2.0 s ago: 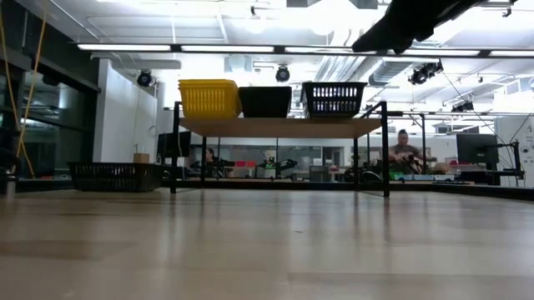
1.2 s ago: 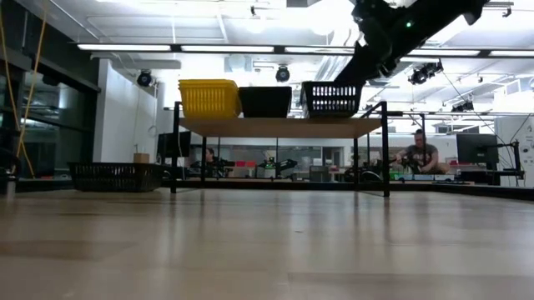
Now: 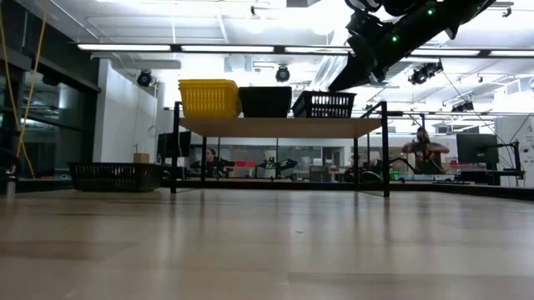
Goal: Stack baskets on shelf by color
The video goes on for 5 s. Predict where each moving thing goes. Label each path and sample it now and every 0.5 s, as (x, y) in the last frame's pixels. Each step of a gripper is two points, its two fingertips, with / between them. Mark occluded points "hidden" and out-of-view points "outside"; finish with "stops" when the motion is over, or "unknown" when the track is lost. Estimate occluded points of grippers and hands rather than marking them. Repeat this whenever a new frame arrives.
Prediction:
black slotted plastic basket: (116, 177) (116, 177) (116, 177) (116, 177) (116, 177) (116, 177) (116, 177) (111, 176) (88, 168) (67, 141) (165, 147)
robot's left gripper: outside outside outside outside (175, 90)/(175, 90) (145, 132)/(147, 136) (141, 160)/(146, 167) (135, 174)/(139, 181) (134, 169)/(134, 169) (98, 129)/(98, 129) (169, 79)/(169, 79)
robot's right gripper: (329, 90)/(329, 90) (329, 90)/(329, 90) (328, 90)/(328, 90) (344, 49)/(344, 49) (360, 40)/(360, 40) (360, 40)/(360, 40) (357, 34)/(357, 34) (356, 31)/(356, 31) (356, 29)/(356, 29) (358, 21)/(358, 21) (355, 31)/(355, 31)

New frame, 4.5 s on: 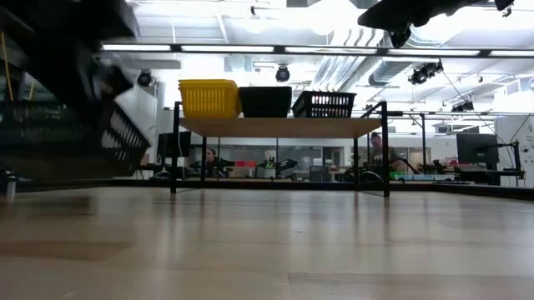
black slotted plastic basket: (67, 141) (165, 147) (264, 153) (285, 163) (294, 169) (295, 172) (300, 167) (319, 165) (337, 160) (331, 129) (324, 97)
robot's left gripper: (98, 129)/(98, 129) (169, 79)/(169, 79) (277, 174)/(277, 174) (307, 207)/(307, 207) (311, 206)/(311, 206) (314, 205)/(314, 205) (347, 153)/(341, 165) (344, 102)/(331, 124) (259, 28)/(254, 31) (206, 0)/outside (203, 7)/outside
robot's right gripper: (358, 21)/(358, 21) (355, 31)/(355, 31) (343, 72)/(343, 72) (335, 111)/(335, 111) (322, 113)/(325, 125) (316, 139)/(321, 148) (319, 149)/(320, 150) (327, 158)/(327, 158) (358, 116)/(358, 116) (364, 22)/(364, 22) (335, 48)/(335, 48)

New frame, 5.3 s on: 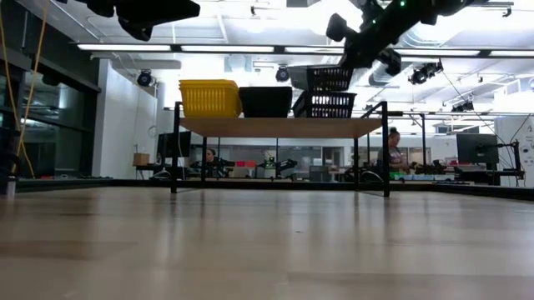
black slotted plastic basket: (320, 78) (325, 89) (329, 98) (329, 102) (329, 102) (329, 102) (327, 103) stops
robot's left gripper: (203, 11)/outside (203, 11)/outside (202, 12)/outside (199, 25)/(193, 11) (199, 29)/(194, 16) (199, 30)/(194, 17) (199, 29)/(194, 17) (199, 30)/(193, 19) outside (136, 34)/(136, 34) (135, 79)/(135, 79)
robot's right gripper: (337, 67)/(337, 67) (339, 79)/(339, 80) (338, 81)/(344, 85) (337, 48)/(351, 56) (326, 47)/(327, 48) (322, 85)/(322, 85) (314, 98)/(314, 98) (310, 76)/(310, 76) (317, 40)/(317, 40) (317, 38)/(317, 38) (346, 30)/(346, 30)

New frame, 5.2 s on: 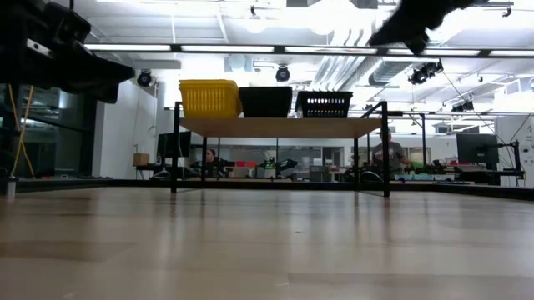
robot's right gripper: (368, 40)/(368, 40) (412, 56)/(412, 56) (417, 82)/(417, 82) stops

